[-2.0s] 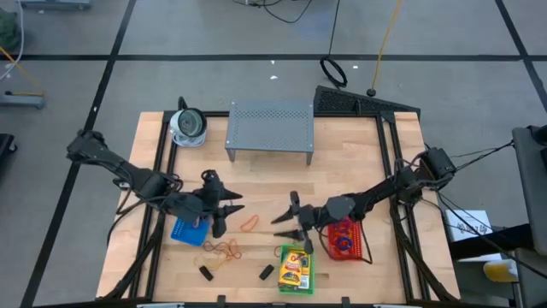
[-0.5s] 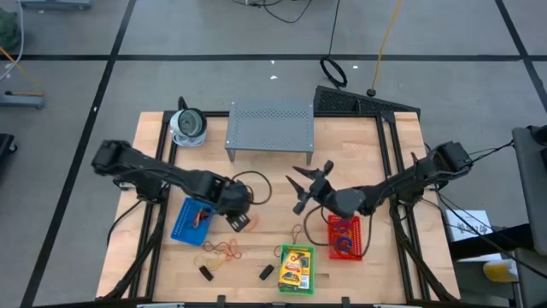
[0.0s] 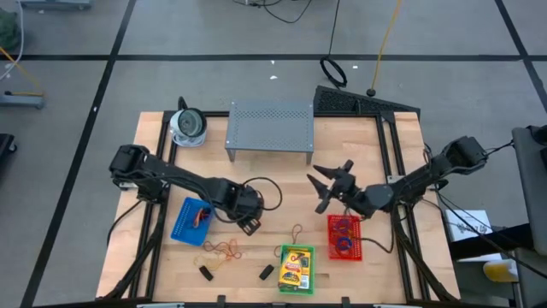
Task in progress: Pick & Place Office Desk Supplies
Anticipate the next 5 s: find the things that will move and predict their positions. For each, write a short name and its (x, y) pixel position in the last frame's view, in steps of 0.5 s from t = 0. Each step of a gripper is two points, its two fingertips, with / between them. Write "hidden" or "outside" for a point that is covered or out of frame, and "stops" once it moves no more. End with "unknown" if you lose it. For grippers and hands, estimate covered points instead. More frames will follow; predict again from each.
robot's left gripper: (241, 214)/(246, 220) (247, 221)/(253, 226) (247, 221)/(252, 226) (246, 221)/(251, 227) (242, 219)/(243, 220) (245, 220)/(245, 220) (231, 208)/(232, 208) (195, 202)/(195, 202) (187, 213)/(187, 213) (187, 216)/(188, 216) (186, 215)/(190, 218)

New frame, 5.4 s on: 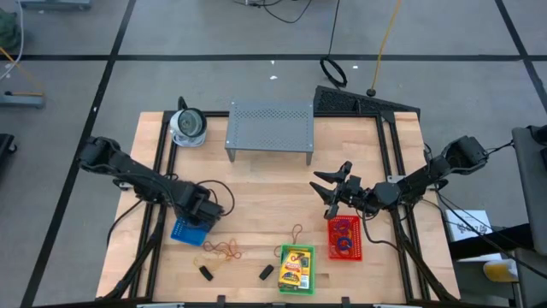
robot's left gripper: (188, 217)/(192, 220) (183, 203)/(188, 206) (224, 214)/(227, 218) (253, 254)/(251, 260) (259, 258)/(258, 263) (230, 256)/(231, 262) (234, 258)/(235, 264) (235, 253)/(236, 258) (233, 254)/(235, 259) (230, 256)/(232, 261) (230, 258)/(230, 258)

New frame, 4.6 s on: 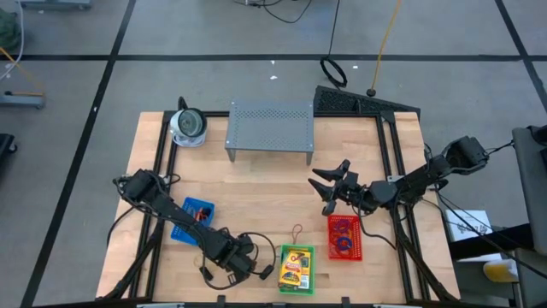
robot's left gripper: (230, 256)/(232, 260) (228, 256)/(228, 256) (235, 244)/(235, 244) (233, 246)/(235, 248) (224, 251)/(230, 264) (226, 248)/(231, 260) (225, 245)/(230, 257) (226, 248)/(231, 259) (227, 249)/(230, 256) stops

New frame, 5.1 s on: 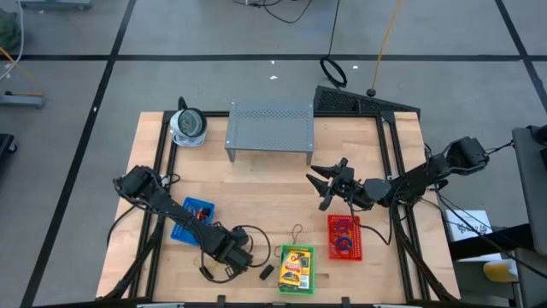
yellow rubber band: (210, 261) (214, 259) (220, 257) (226, 254) (233, 249) hidden hidden (271, 232) (273, 232) (273, 232) hidden
tangled red rubber bands: hidden hidden hidden hidden hidden (263, 231) (268, 231) (278, 229) stops
robot's left gripper: (229, 253)/(229, 254) (235, 255)/(237, 258) (237, 255)/(237, 256) (243, 260)/(244, 262) (256, 252)/(256, 253) (268, 238)/(268, 241) (273, 231)/(274, 233) (277, 222)/(279, 226) (271, 225)/(272, 230) (264, 215)/(266, 223) (264, 216)/(266, 224)

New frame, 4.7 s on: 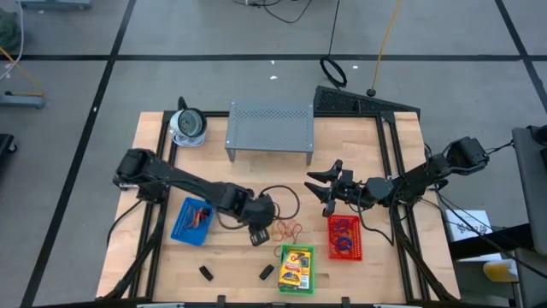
yellow rubber band: (273, 232) hidden hidden hidden hidden (273, 232) (273, 231) (273, 230) (261, 225) (244, 220) (214, 218)
robot's left gripper: (262, 219)/(265, 226) (267, 216)/(269, 224) (264, 214)/(267, 226) (261, 215)/(265, 230) (264, 214)/(269, 228) (262, 214)/(266, 229) (258, 213)/(262, 224) (258, 218)/(258, 218) (256, 214)/(256, 214) (249, 206)/(249, 206) (214, 197)/(214, 197)

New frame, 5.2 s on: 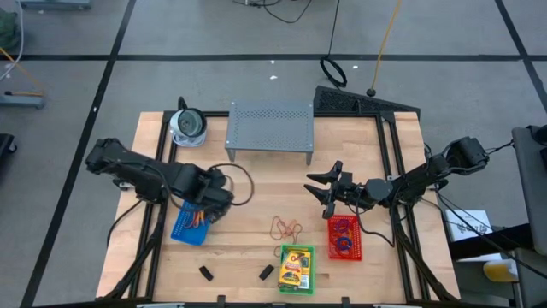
yellow rubber band: (199, 219) (192, 221) (187, 225) (188, 228) (188, 229) (189, 229) (190, 228) (191, 227) stops
robot's left gripper: (207, 196)/(207, 196) (186, 205)/(186, 205) (191, 211)/(191, 211) (198, 217)/(198, 217) (197, 219)/(198, 220) (194, 220)/(201, 224) (202, 213)/(209, 218) (243, 210)/(245, 220) (263, 206)/(263, 218) (278, 205)/(277, 217) (278, 195)/(279, 206)

